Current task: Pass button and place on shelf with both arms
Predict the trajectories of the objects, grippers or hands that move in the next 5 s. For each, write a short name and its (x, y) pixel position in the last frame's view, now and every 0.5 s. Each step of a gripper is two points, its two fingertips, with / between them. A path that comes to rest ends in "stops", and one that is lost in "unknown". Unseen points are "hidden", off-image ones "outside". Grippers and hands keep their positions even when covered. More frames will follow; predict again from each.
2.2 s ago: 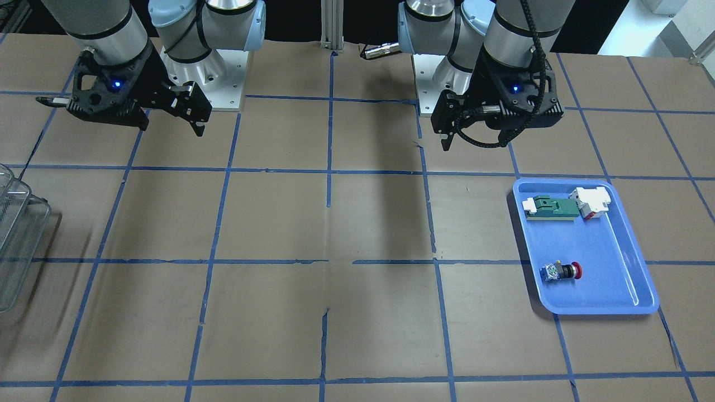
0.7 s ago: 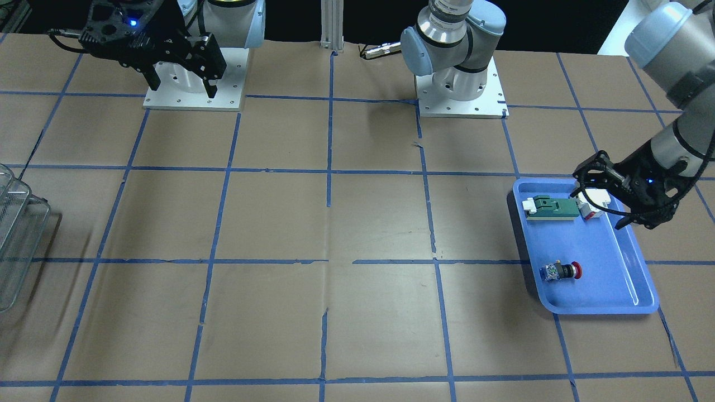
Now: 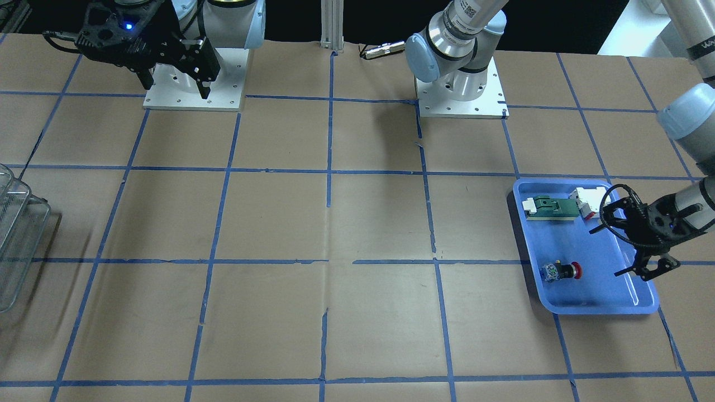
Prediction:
red-capped push button: (562, 271) (562, 271) (562, 271) (560, 269) (558, 267) (523, 258) (432, 230) (346, 188) (284, 154) (266, 138) (248, 122)
robot's left gripper: (615, 272)/(592, 234) (593, 289)/(578, 252) (578, 284)/(565, 249) (569, 282)/(560, 255) (573, 277)/(567, 261) (532, 272)/(527, 254) (429, 243)/(428, 224) (347, 197)/(348, 177) (279, 158)/(280, 138) (259, 138)/(261, 119) (252, 131)/(254, 112)
robot's right gripper: (204, 96)/(152, 87) (203, 97)/(151, 88) (203, 98)/(151, 89) (200, 97)/(148, 88) (203, 95)/(152, 86) (203, 98)/(148, 100) (193, 96)/(141, 119) (188, 92)/(147, 129) (192, 98)/(161, 140) (190, 112)/(165, 157) (204, 110)/(183, 155)

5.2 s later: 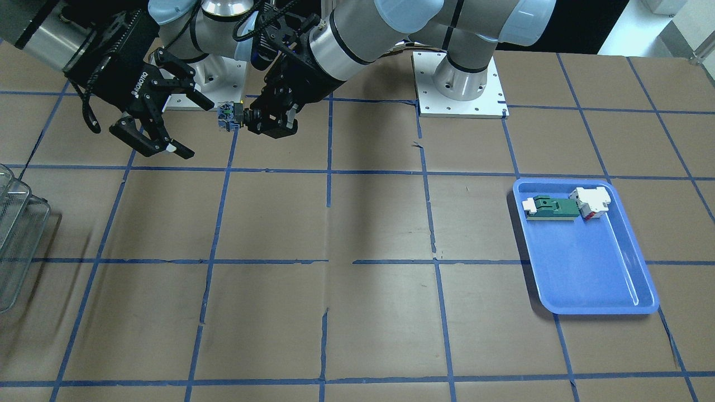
robot's right gripper: (211, 109)/(192, 154) (226, 105)/(209, 150) (230, 102)/(213, 147) (235, 99)/(220, 144) (236, 77)/(221, 122) (236, 75)/(221, 119) (237, 89)/(221, 134) (240, 87)/(223, 132) (241, 88)/(224, 132) (242, 93)/(229, 129) (241, 99)/(232, 123)

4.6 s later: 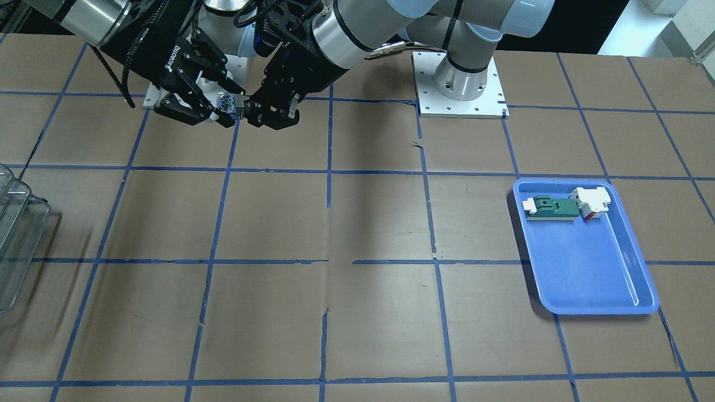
red-capped push button: (241, 106) (242, 108) (242, 110) (242, 112) (142, 119) (41, 126) hidden hidden hidden hidden hidden
robot's left gripper: (250, 123)/(252, 104) (250, 123)/(252, 104) (253, 130)/(256, 94) (259, 131)/(260, 93) (310, 143)/(299, 104) (430, 156)/(399, 125) (480, 152)/(432, 129) (494, 144)/(443, 125) (503, 151)/(449, 133) stops
robot's right gripper: (242, 96)/(232, 126) (241, 99)/(232, 124) (241, 99)/(232, 123) (238, 103)/(230, 124) (184, 112)/(172, 132) (40, 108)/(14, 125) outside outside outside outside outside

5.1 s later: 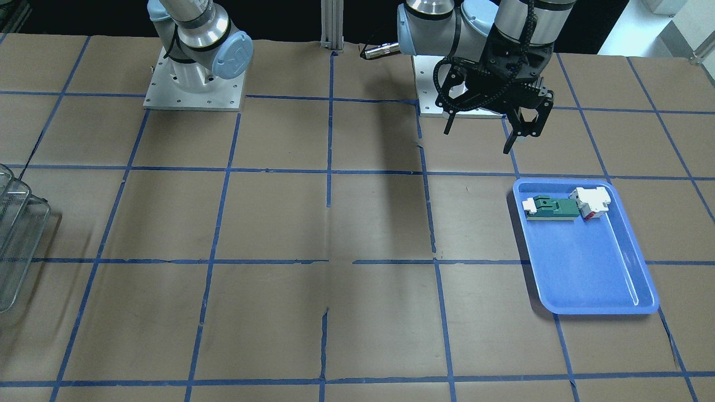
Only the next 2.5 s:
robot's left gripper: (503, 151)/(449, 134) (513, 152)/(458, 139) (520, 148)/(466, 145) (526, 145)/(474, 148) stops
robot's right gripper: outside outside outside (109, 115)/(51, 118) (189, 93)/(137, 90) (205, 92)/(154, 88)

